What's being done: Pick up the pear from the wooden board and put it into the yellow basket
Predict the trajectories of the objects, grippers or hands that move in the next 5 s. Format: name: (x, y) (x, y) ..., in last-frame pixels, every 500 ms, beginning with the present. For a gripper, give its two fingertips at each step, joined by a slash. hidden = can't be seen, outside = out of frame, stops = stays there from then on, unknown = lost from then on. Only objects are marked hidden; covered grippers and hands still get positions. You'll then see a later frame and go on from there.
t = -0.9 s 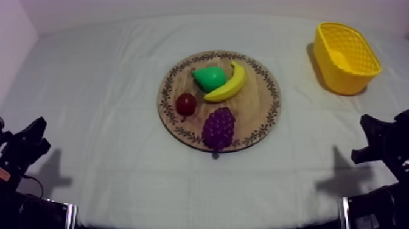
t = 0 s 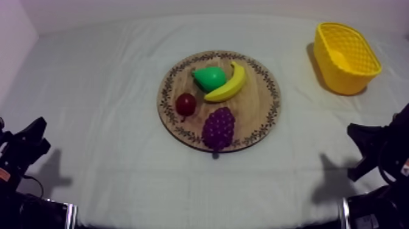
green pear: (210, 78) (210, 78) (210, 78) (210, 78) (210, 78) (210, 78) (210, 78) (211, 77) (225, 61) (255, 23) (310, 1)
robot's right gripper: (355, 125)/(355, 125) (345, 90)/(346, 90) (302, 29)/(302, 28) (228, 12)/(229, 11) (218, 42)/(224, 23) (216, 60)/(226, 26) (203, 84)/(214, 52) (205, 88)/(214, 66) (208, 76)/(216, 53) (227, 30)/(241, 6) (295, 6)/outside

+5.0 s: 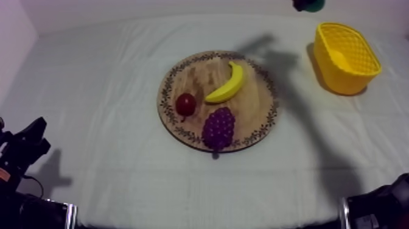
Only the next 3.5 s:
green pear: (310, 1) (367, 12) (360, 35) (341, 47) (330, 56) stops
robot's right gripper: (295, 6)/outside (354, 13)/(373, 9) (348, 37)/(367, 33) (342, 45)/(366, 41) (350, 16)/(378, 15) (371, 6)/(390, 11) (377, 57)/(379, 57) (361, 119)/(361, 119)

